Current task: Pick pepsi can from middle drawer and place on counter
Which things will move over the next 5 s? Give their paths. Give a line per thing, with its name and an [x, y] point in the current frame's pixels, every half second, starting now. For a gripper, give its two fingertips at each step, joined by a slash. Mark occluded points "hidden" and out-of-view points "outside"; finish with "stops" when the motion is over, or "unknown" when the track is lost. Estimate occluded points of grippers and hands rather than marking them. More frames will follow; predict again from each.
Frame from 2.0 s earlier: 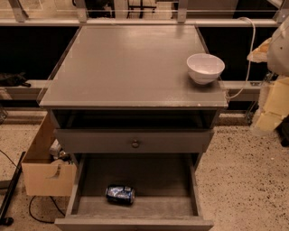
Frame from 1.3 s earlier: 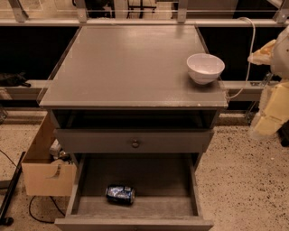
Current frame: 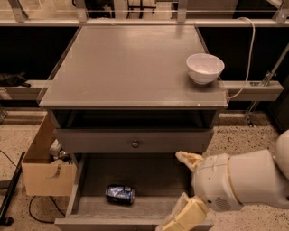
robot gripper with yellow fingers: [177, 154]/[158, 229] [176, 158]/[159, 229] [167, 172]/[154, 229] [157, 178]/[143, 227] [145, 164]/[123, 214] [143, 165]/[123, 215] [140, 166]/[122, 216] [139, 171]/[120, 217] [138, 172]/[118, 214] [135, 168]/[115, 208] [135, 168]/[115, 206]

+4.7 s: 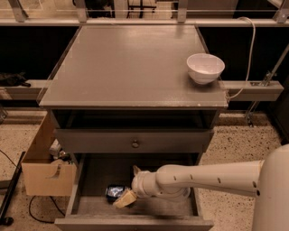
blue Pepsi can: [120, 194] [120, 194] [120, 194] [120, 194] [120, 194] [120, 193] [120, 193] [121, 192] [125, 187] [131, 174] [138, 162]
robot gripper with yellow fingers: [134, 166]/[114, 205] [135, 168]/[115, 206] [136, 170]/[116, 207] [137, 173]/[117, 210] [135, 177]/[118, 207] [131, 182]/[120, 201] [128, 185]/[119, 200] [129, 184]/[120, 199] [134, 180]/[125, 195] [141, 167]/[132, 183] [148, 154]/[139, 170]

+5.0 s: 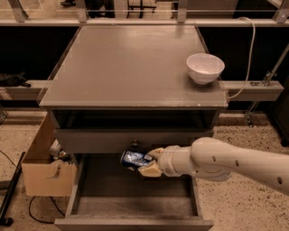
blue Pepsi can: [138, 162] [141, 165] [141, 166] [138, 161] [131, 142] [123, 115] [114, 79] [109, 52] [107, 47] [110, 44] [117, 43]
robot gripper with yellow fingers: [148, 154]/[139, 170] [151, 155]/[143, 174] [151, 155]/[143, 175] [149, 149]/[140, 171] [143, 128]/[135, 154] [135, 98]/[128, 127] [127, 61]/[120, 90] [122, 34]/[115, 62] [121, 29]/[114, 57] [122, 27]/[116, 54] [128, 26]/[123, 52]

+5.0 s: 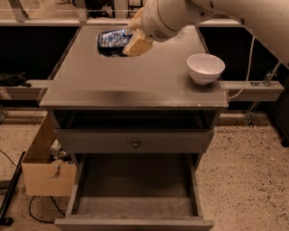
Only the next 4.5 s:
blue Pepsi can: [117, 43] [126, 51] [130, 59] [132, 68] [130, 72] [127, 73] [129, 77] [130, 80] stops
robot gripper with yellow fingers: [128, 26]/[123, 52] [136, 36]/[131, 59] [140, 45]/[135, 66] [142, 54]/[136, 74] [140, 58]/[133, 78] [137, 60]/[131, 80] [138, 64]/[132, 83] [139, 67]/[133, 85] [139, 67]/[133, 85] [143, 59]/[133, 90]

